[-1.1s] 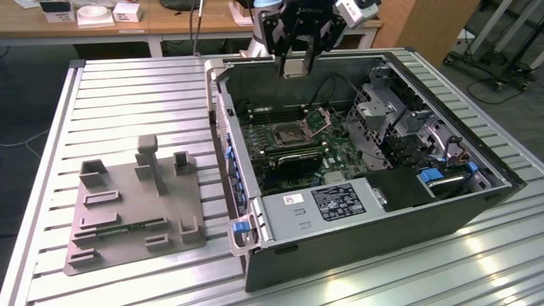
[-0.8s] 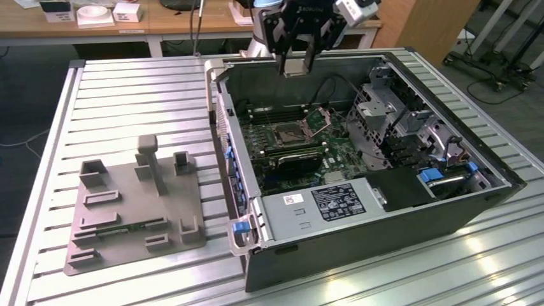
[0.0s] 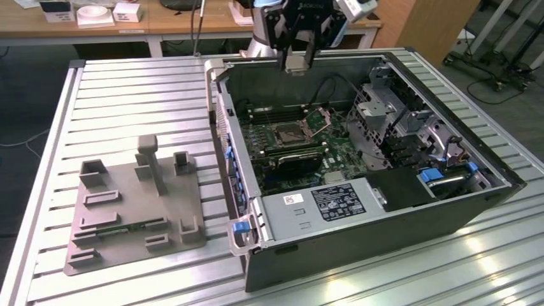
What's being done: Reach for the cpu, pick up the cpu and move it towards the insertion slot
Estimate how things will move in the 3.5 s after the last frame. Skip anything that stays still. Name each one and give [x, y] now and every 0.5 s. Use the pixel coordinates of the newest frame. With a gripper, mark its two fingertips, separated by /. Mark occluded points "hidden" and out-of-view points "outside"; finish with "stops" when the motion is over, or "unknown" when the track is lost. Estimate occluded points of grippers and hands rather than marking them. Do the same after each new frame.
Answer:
silver square CPU chip: [296, 63] [298, 61] [300, 60] [302, 58] [305, 57] [308, 55] [310, 54] [312, 53]
gripper: [322, 99]/[300, 101] [324, 96]/[302, 98] [325, 94]/[304, 96] [328, 92]/[306, 94] [331, 90]/[310, 92] [333, 89]/[313, 91] [336, 87]/[315, 89] [337, 85]/[317, 87]

